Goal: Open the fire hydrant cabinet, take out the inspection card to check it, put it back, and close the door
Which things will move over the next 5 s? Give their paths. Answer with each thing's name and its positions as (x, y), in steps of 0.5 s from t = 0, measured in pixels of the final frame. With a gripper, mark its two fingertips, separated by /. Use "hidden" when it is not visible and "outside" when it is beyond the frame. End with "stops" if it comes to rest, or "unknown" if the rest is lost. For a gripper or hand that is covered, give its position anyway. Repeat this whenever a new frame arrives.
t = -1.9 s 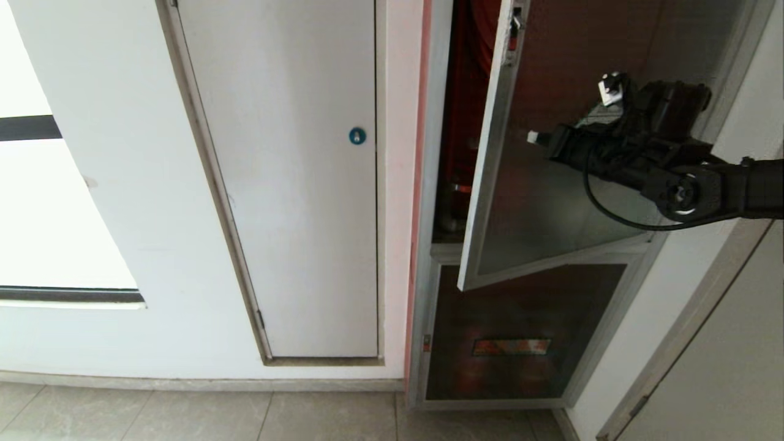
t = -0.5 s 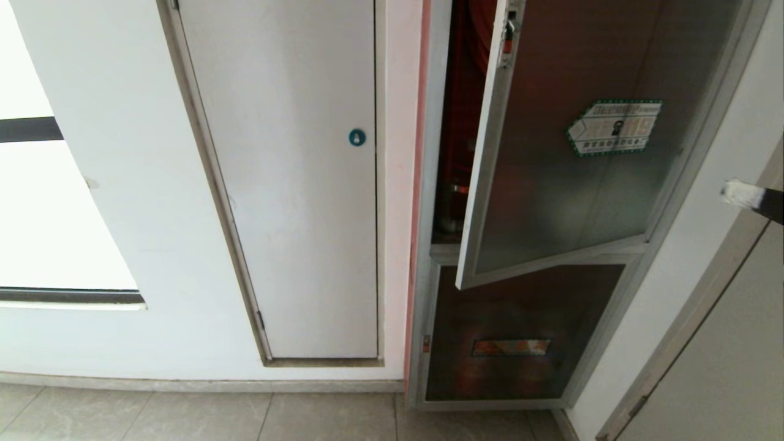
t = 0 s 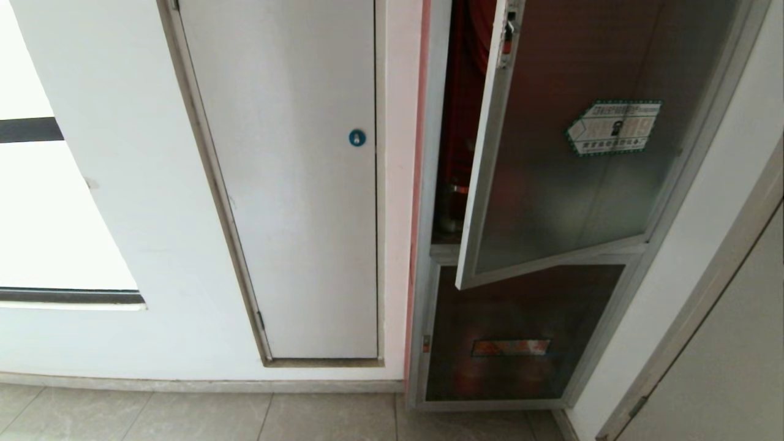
metal-framed glass cabinet door: (598, 125) (598, 125) (598, 125) (598, 125) (600, 127) (617, 137) (645, 170) (672, 227) (709, 306) (761, 417) (766, 422)

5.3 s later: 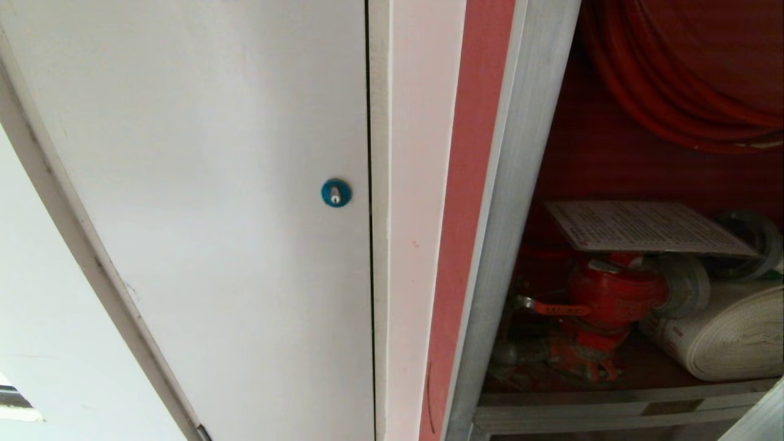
metal-framed glass cabinet door: (764, 420) (764, 420) (763, 419) (763, 418) (763, 417) (758, 411) (741, 380) (719, 328) (682, 253) (664, 218) (655, 206)
robot's right gripper: outside outside outside outside outside outside outside outside (708, 164)/(706, 163) (616, 142)/(616, 142) (581, 143)/(582, 143)

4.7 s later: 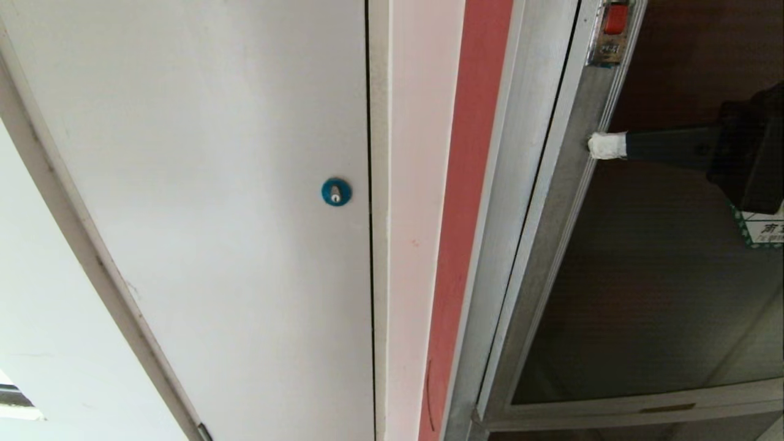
metal-framed glass cabinet door: (660, 211) (653, 204) stops
robot's right gripper: (600, 146)/(601, 146) (576, 144)/(577, 144) (566, 142)/(567, 142) (571, 140)/(572, 140) (599, 131)/(599, 130) outside outside outside outside outside outside

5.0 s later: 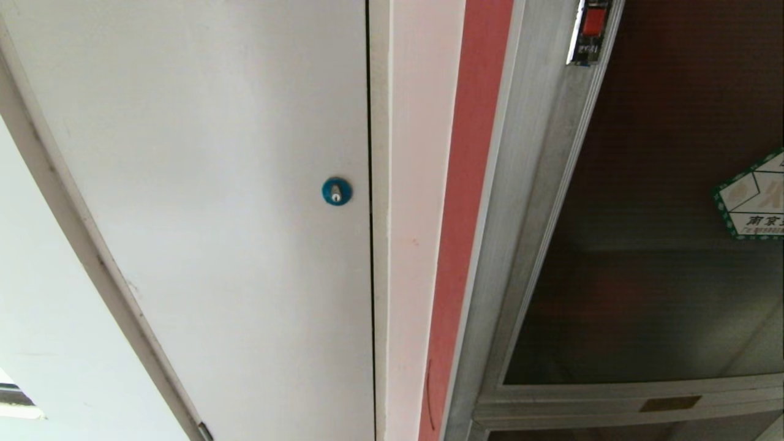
robot's right gripper: outside outside outside outside (605, 16)/(605, 16) (594, 21)/(595, 21) (584, 33)/(585, 33) (604, 11)/(605, 11) outside outside outside

